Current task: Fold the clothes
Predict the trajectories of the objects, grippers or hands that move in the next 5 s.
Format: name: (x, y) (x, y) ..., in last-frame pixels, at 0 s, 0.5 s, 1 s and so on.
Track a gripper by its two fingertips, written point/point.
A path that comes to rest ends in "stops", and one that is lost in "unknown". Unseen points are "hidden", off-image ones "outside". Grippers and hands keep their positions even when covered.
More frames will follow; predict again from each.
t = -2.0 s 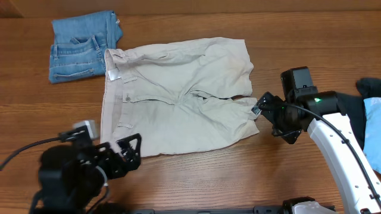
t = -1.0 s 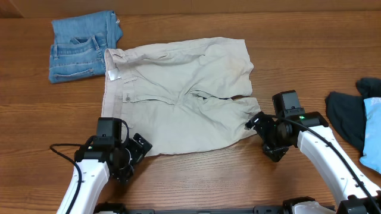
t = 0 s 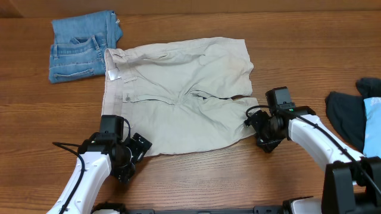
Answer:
beige shorts: (177, 98) (177, 98) (178, 98) (181, 99) (187, 99) (187, 100) (186, 102) (185, 103) (192, 93) (192, 90) (192, 90)
robot's left gripper: (134, 173)/(149, 148) (134, 173)/(149, 148) (136, 170)/(148, 150) (139, 158)/(139, 158) (127, 179)/(148, 157) (129, 182)/(149, 160) (123, 164)/(143, 142) (128, 162)/(129, 161) (124, 117)/(125, 116) (122, 105)/(141, 86) (113, 112)/(137, 94)
robot's right gripper: (246, 127)/(259, 144) (248, 127)/(258, 141) (254, 134)/(256, 136) (267, 136)/(267, 136) (279, 134)/(279, 134) (281, 129)/(281, 129) (281, 129)/(281, 129) (280, 134)/(281, 134) (279, 98)/(279, 99) (250, 68)/(266, 88) (226, 82)/(246, 98)

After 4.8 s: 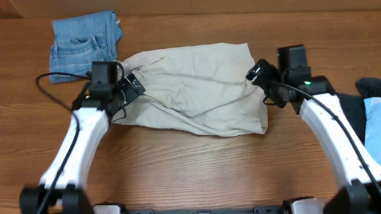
beige shorts: (192, 90) (192, 90) (192, 90) (189, 87) (189, 87) (189, 87) (189, 87) (181, 84) stops
robot's left gripper: (116, 102)/(138, 85) (114, 116)/(138, 99) (114, 118)/(138, 101) (114, 118)/(138, 101) (128, 109)/(147, 98) (103, 68)/(133, 64) (131, 79)/(148, 85) (115, 61)/(115, 61) (75, 75)/(101, 62) (147, 79)/(147, 79) (158, 91)/(161, 90)
robot's right gripper: (249, 73)/(270, 92) (195, 99)/(215, 115) (189, 93)/(205, 109) (197, 70)/(201, 75) (240, 62)/(260, 79) (241, 87)/(265, 101) (241, 88)/(265, 102) (241, 89)/(265, 102) (231, 79)/(254, 90) (191, 85)/(191, 85) (229, 89)/(229, 89)

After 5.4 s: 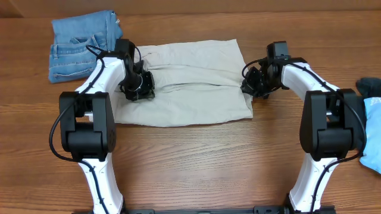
beige shorts: (180, 85) (180, 85) (180, 85) (180, 85) (178, 82) (179, 79) (180, 79) (181, 81) (182, 82) (189, 88) (196, 92)
robot's left gripper: (153, 95)/(153, 95) (135, 77)/(164, 73) (135, 81)/(164, 76) (135, 82)/(164, 78) (135, 82)/(163, 78) (134, 81)/(163, 77) (134, 82)/(163, 78) (134, 84)/(163, 80) (134, 87)/(163, 82) (133, 89)/(163, 84) (162, 76)/(164, 75)
robot's right gripper: (244, 91)/(244, 91) (245, 71)/(263, 84) (236, 75)/(246, 83) (236, 75)/(246, 82) (239, 44)/(239, 44) (251, 36)/(252, 38) (254, 57)/(259, 60) (240, 76)/(240, 76) (249, 83)/(249, 83) (268, 114)/(268, 114) (266, 84)/(270, 86)

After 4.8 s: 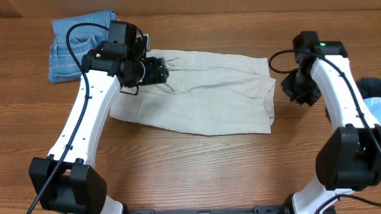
beige shorts: (196, 92) (196, 92) (196, 92) (197, 92) (197, 92) (195, 91) (179, 87) (179, 87) (186, 88) (197, 89) (207, 91)
robot's left gripper: (146, 77)/(167, 74) (166, 91)/(166, 91) (142, 92)/(143, 91) (121, 90)/(123, 90) (179, 61)/(183, 60) (145, 69)/(150, 67) (110, 66)/(121, 63) (98, 73)/(128, 61) (105, 82)/(134, 70) stops
robot's right gripper: (295, 102)/(297, 103) (250, 83)/(250, 83) (247, 105)/(249, 106) (263, 107)/(263, 107) (242, 70)/(247, 72) (250, 82)/(255, 84) (274, 88)/(275, 88) (251, 82)/(275, 89) (243, 97)/(263, 105) (236, 103)/(245, 107) (281, 106)/(282, 107)

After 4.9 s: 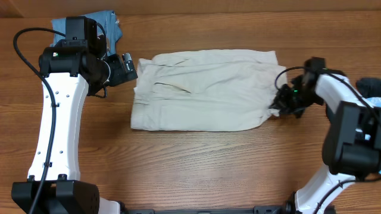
robot's right gripper: (272, 109)/(272, 110) (251, 98)/(252, 98) (254, 73)/(281, 86) (260, 82)/(272, 104) (263, 88)/(265, 91) (252, 81)/(252, 81) (214, 102)/(229, 102) (269, 74)/(284, 86) (245, 81)/(245, 81) (275, 68)/(292, 84) (242, 89)/(248, 93)

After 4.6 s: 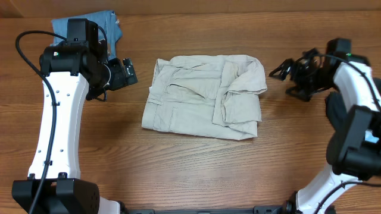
robot's left gripper: (106, 90)/(136, 78) (106, 90)/(136, 78) (106, 90)/(136, 78) (106, 90)/(136, 78) (106, 90)/(136, 78) (107, 90)/(136, 78) (107, 90)/(137, 78) (107, 91)/(137, 79) (109, 91)/(138, 79) (109, 93)/(138, 81) (142, 93)/(163, 84)
robot's right gripper: (269, 77)/(285, 92) (243, 91)/(249, 95) (251, 89)/(260, 93) (251, 83)/(251, 83) (212, 83)/(215, 84) (237, 58)/(240, 59) (212, 82)/(212, 82) (256, 69)/(256, 70) (237, 125)/(238, 127) (252, 81)/(273, 94) (256, 92)/(276, 106)

